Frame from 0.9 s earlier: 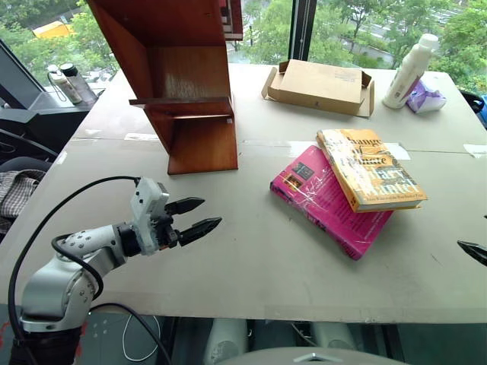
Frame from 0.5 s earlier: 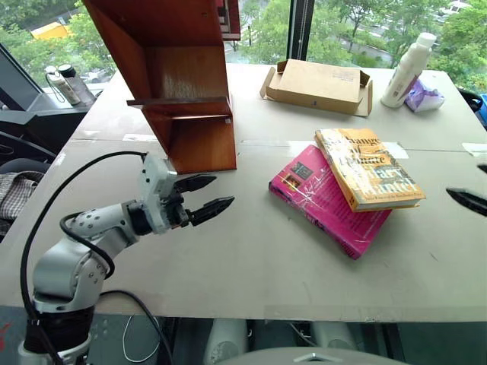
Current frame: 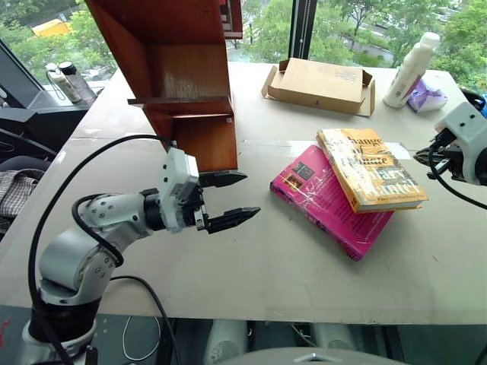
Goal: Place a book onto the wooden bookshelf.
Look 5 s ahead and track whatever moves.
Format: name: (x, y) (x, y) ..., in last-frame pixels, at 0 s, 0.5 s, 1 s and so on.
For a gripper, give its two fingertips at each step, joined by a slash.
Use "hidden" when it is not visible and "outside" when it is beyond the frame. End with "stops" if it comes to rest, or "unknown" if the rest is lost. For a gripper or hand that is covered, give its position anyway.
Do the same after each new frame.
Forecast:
yellow hardcover book: (369, 168) (369, 168) (356, 165) (338, 160) (335, 159) (334, 159) (330, 159) (321, 158) (318, 161) stops
left gripper: (247, 176)/(261, 208) (259, 170)/(272, 205) (259, 176)/(273, 209) (255, 180)/(269, 213) (251, 181)/(266, 213) (247, 182)/(263, 213) (248, 184)/(264, 214) (242, 180)/(256, 206) (251, 160)/(252, 174) (269, 140)/(259, 150) (295, 154)/(284, 164)
right gripper: (413, 157)/(416, 152) (408, 159)/(412, 153) (387, 163)/(390, 156) (376, 166)/(381, 160) (370, 162)/(374, 156) (377, 157)/(381, 152) (367, 151)/(370, 145) (361, 156)/(364, 146) (394, 187)/(411, 155) (420, 216)/(451, 176) (419, 232)/(460, 195)

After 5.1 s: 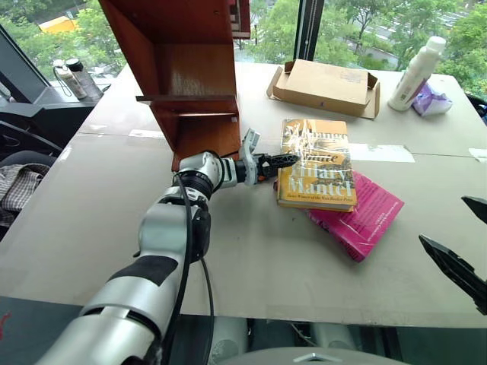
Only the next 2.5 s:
yellow hardcover book: (316, 163) (314, 158) (341, 135) (315, 98) (264, 23) (207, 66)
left gripper: (300, 158)/(289, 168) (293, 152)/(287, 164) (313, 128)/(304, 140) (286, 98)/(279, 108) (245, 18)/(239, 33) (209, 52)/(207, 70)
right gripper: (419, 235)/(461, 198) (415, 241)/(458, 202) (436, 176)/(469, 142) (448, 137)/(479, 115) (448, 126)/(460, 93) (442, 124)/(451, 89)

